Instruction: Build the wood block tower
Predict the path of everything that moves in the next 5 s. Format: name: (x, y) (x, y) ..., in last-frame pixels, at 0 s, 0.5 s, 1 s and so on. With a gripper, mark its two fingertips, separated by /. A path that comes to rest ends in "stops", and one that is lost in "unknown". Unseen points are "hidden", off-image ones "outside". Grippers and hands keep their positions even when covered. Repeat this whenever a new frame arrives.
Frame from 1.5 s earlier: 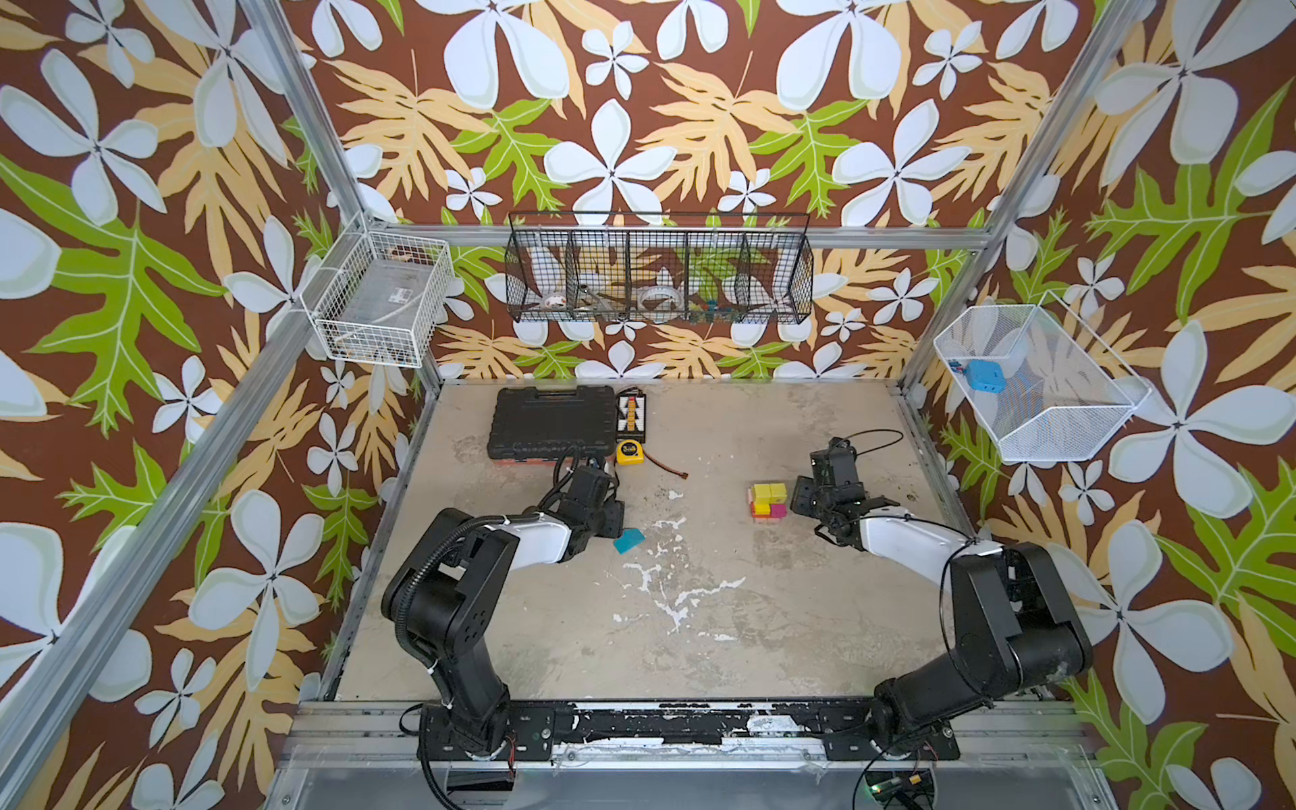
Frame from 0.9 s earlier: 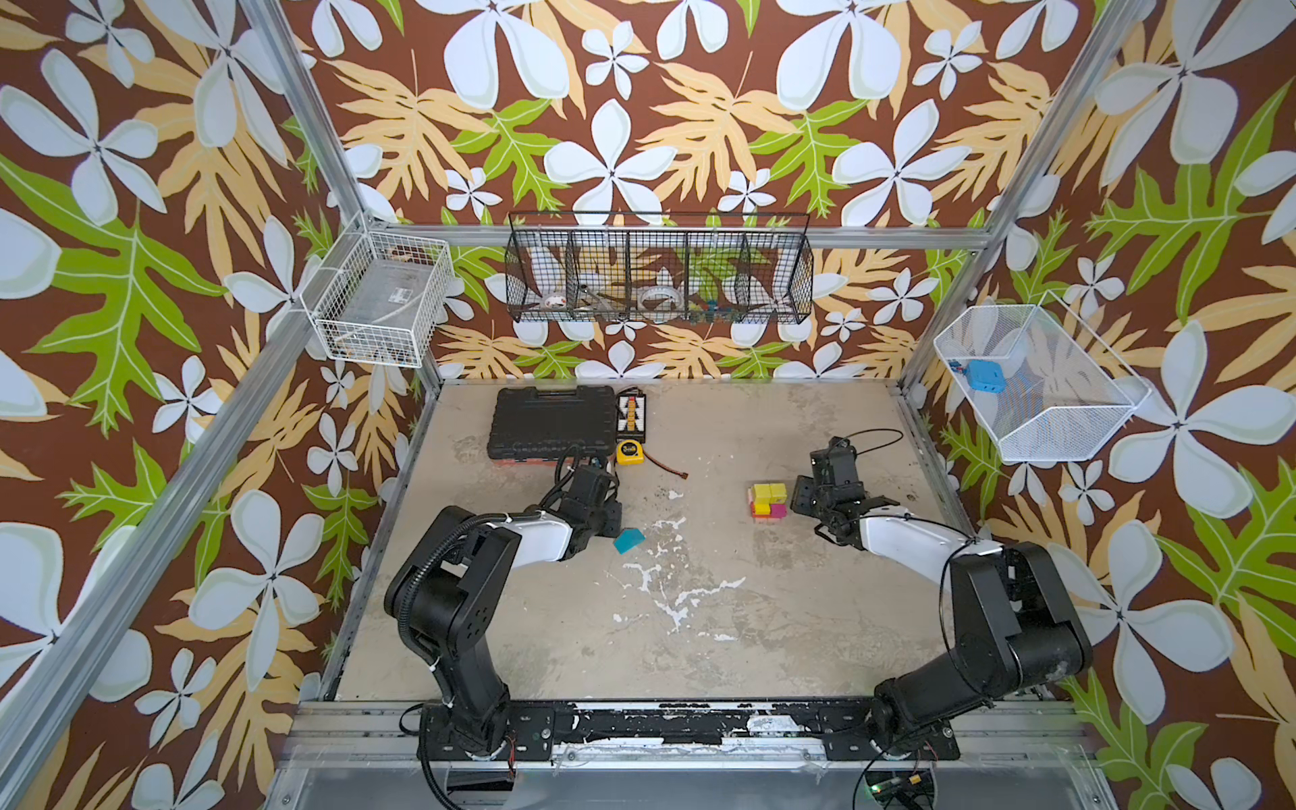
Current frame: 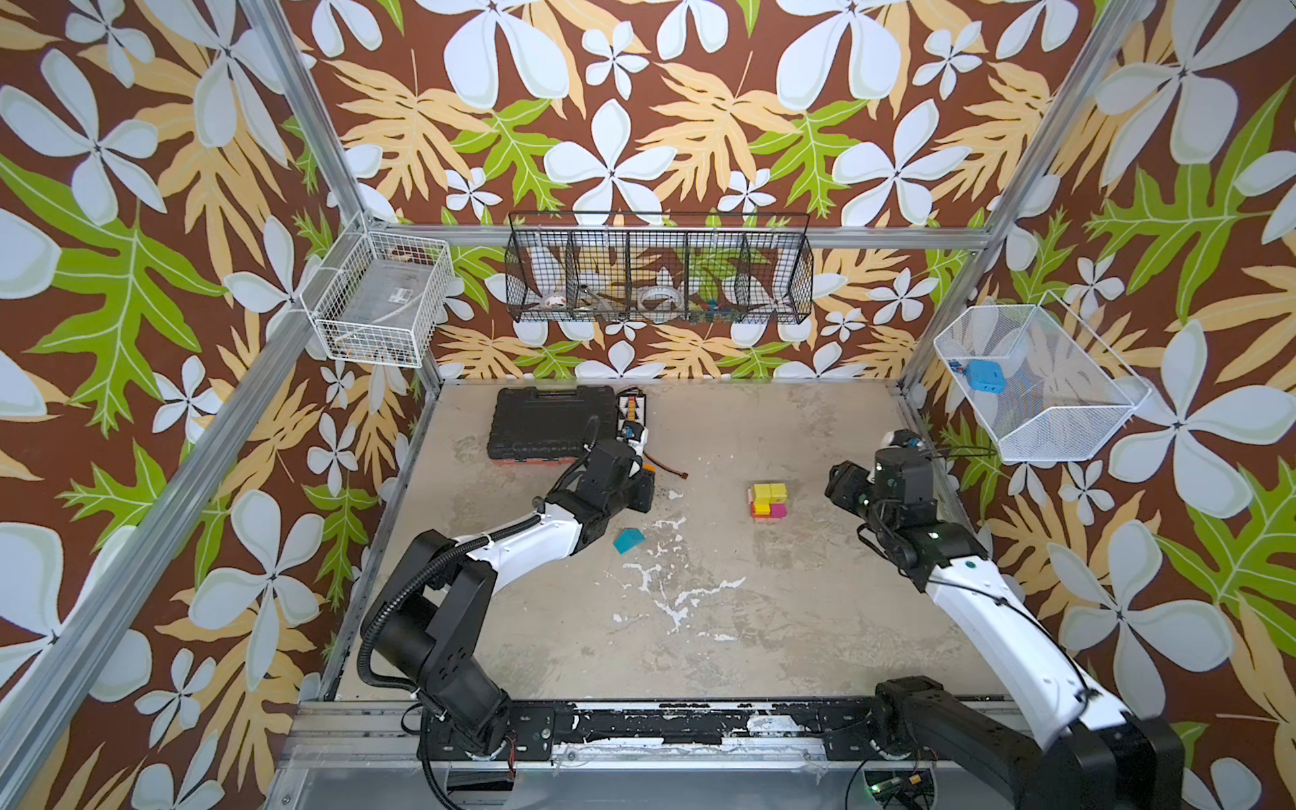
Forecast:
orange rectangular block: (636, 470) (693, 465) (750, 461) (776, 481) stops
robot's left gripper: (639, 471)/(653, 475) (702, 456)/(716, 464) (754, 454)/(763, 467) (787, 477)/(792, 492) (780, 486)/(784, 500) (780, 484)/(784, 499) (781, 482)/(784, 496) (780, 481)/(783, 496) (776, 474)/(783, 502) (764, 468)/(777, 505) (619, 513)/(657, 537)
robot's right gripper: (832, 470)/(861, 485) (871, 472)/(901, 497) (845, 489)/(888, 511) (866, 509)/(906, 538) (864, 503)/(902, 531) stops

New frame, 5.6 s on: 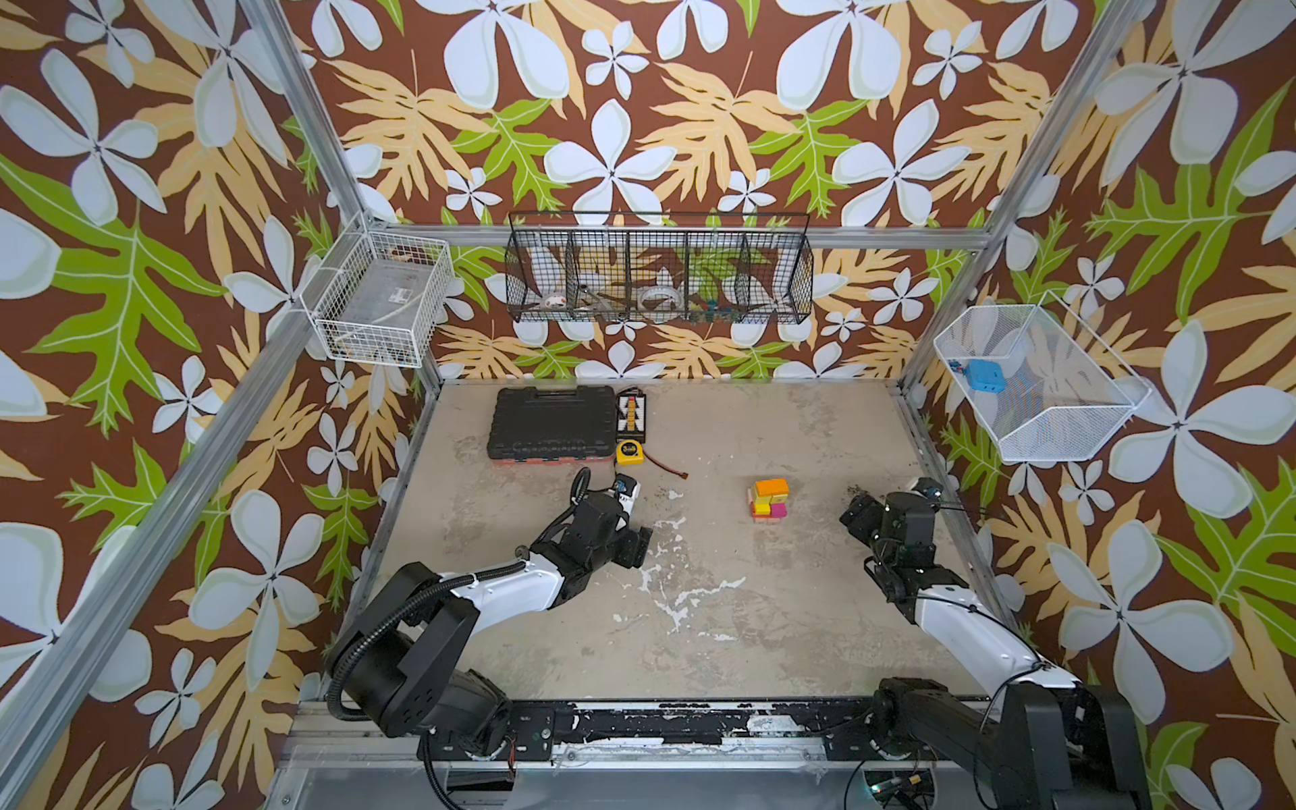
teal block: hidden hidden hidden hidden (675, 464) (719, 435) (755, 449) (772, 469) stops
robot's left gripper: (615, 518)/(650, 533) (620, 529)/(648, 541) (628, 538)/(641, 543) (632, 528)/(646, 534) (675, 453)/(689, 462) (720, 422)/(731, 435) (756, 430)/(762, 443) (773, 460)/(778, 474) (787, 471)/(792, 485) stops

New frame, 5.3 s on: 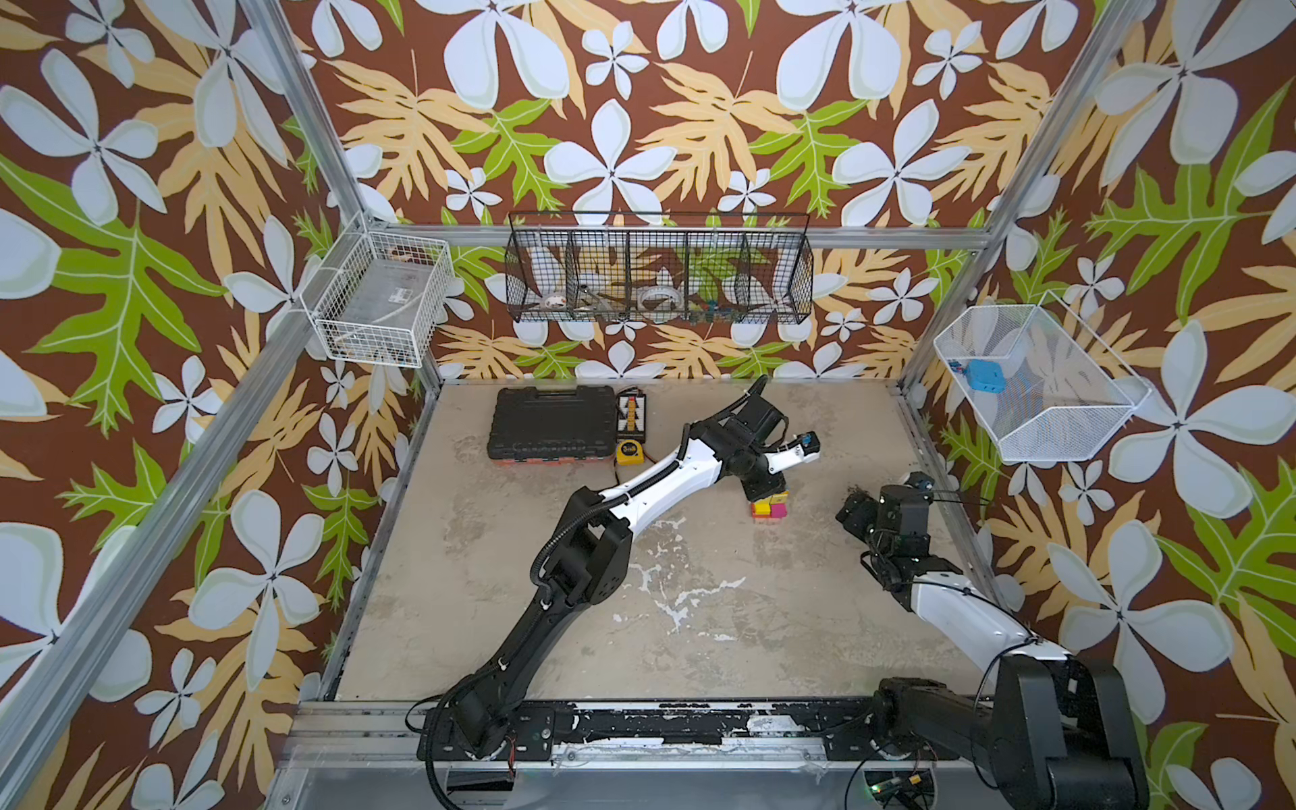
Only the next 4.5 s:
robot's left gripper: (779, 477)/(785, 492) (780, 477)/(785, 492) (778, 470)/(788, 496) (771, 471)/(782, 498) (761, 471)/(772, 499) (760, 469)/(771, 497) (763, 462)/(784, 510) (578, 451)/(635, 463) (463, 533)/(518, 510) (467, 510)/(520, 496)
robot's right gripper: (850, 498)/(883, 520) (849, 497)/(883, 520) (849, 497)/(882, 519) (849, 497)/(882, 519) (848, 497)/(881, 519) (847, 497)/(880, 519) (848, 493)/(885, 517) (859, 475)/(902, 503) (864, 501)/(914, 523) (839, 488)/(892, 498)

